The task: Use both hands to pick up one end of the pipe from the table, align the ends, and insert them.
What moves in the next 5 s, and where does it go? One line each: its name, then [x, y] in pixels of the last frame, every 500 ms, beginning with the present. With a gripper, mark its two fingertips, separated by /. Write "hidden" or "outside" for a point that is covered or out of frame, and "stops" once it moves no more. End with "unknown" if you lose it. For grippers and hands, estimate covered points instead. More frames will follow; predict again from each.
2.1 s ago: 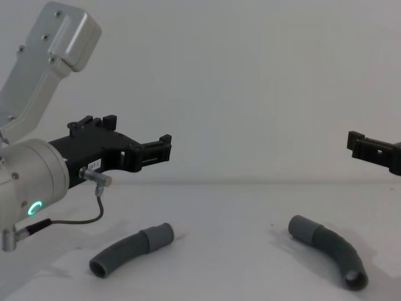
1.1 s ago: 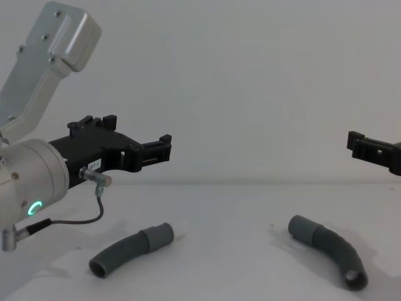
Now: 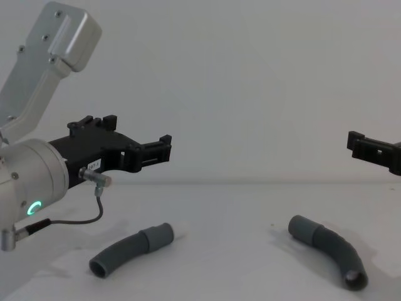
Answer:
gray corrugated hose with white connector: [136, 246] [136, 246] [136, 246] [136, 246] [134, 243] [134, 237] [133, 238] stops
robot's left gripper: [115, 120]/[167, 141] [129, 136]/[176, 164] [128, 163]/[168, 197] [124, 184]/[160, 217] [122, 197]/[156, 231] [127, 205]/[160, 239] [137, 211]/[170, 243] [143, 216]/[175, 247] [144, 219]/[175, 249] [145, 224]/[175, 252] [152, 230]/[170, 247]

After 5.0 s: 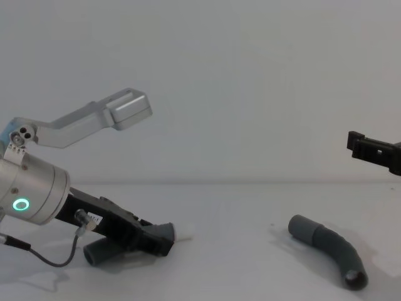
robot's right gripper: [351, 140]/outside [351, 140]/outside [346, 147]/outside [326, 186]/[374, 165] [318, 212]/[362, 188] [313, 220]/[356, 198] [311, 230]/[353, 210] [310, 243]/[353, 223] [311, 252]/[354, 233] [312, 256]/[356, 237] [319, 254]/[347, 242]

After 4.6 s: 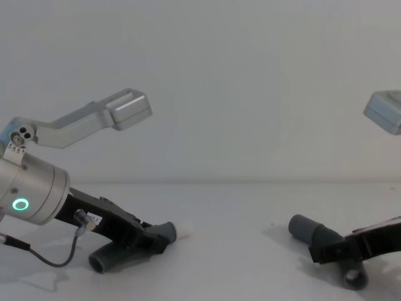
gray corrugated hose with white connector: [137, 243] [137, 243] [139, 240] [148, 225] [157, 209] [164, 197] [170, 190] [175, 183] [181, 178] [185, 180] [188, 182]
gray corrugated hose with gray socket: [332, 246] [335, 247] [337, 244] [338, 226] [339, 209] [342, 198] [347, 197] [353, 196] [352, 196] [346, 194] [342, 194]
robot's left gripper: [154, 234]/[165, 244] [154, 234]/[165, 244] [154, 234]/[165, 244] [154, 234]/[165, 244] [166, 217]/[178, 228] [183, 178]/[195, 190] [196, 172]/[204, 186] [198, 173]/[203, 188] [204, 171]/[207, 187] [210, 174]/[211, 191] [213, 176]/[214, 193]
robot's right gripper: [313, 256]/[354, 238] [321, 253]/[344, 243] [327, 251]/[340, 245] [327, 251]/[340, 245] [327, 230]/[339, 224] [332, 190]/[342, 183] [341, 187]/[348, 176] [351, 200]/[355, 186] [349, 207]/[350, 192] [339, 206]/[340, 191] [333, 205]/[335, 190]

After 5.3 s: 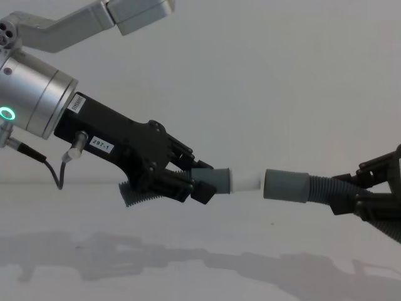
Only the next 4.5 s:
gray corrugated hose with white connector: [189, 182] [190, 183] [194, 184] [197, 184] [195, 183] [194, 182] [196, 182] [199, 182] [202, 182] [203, 182]
robot's left gripper: [213, 176]/[214, 193] [214, 177]/[215, 194] [219, 179]/[220, 196] [223, 178]/[224, 194] [220, 176]/[221, 192] [216, 175]/[217, 190] [217, 176]/[218, 192] [223, 176]/[224, 192] [227, 176]/[228, 192] [228, 175]/[229, 192]
robot's right gripper: [331, 205]/[334, 190] [328, 202]/[330, 187] [322, 192]/[325, 179] [319, 191]/[321, 177] [321, 192]/[323, 179] [324, 194]/[326, 181] [322, 194]/[324, 181] [320, 193]/[322, 179] stops

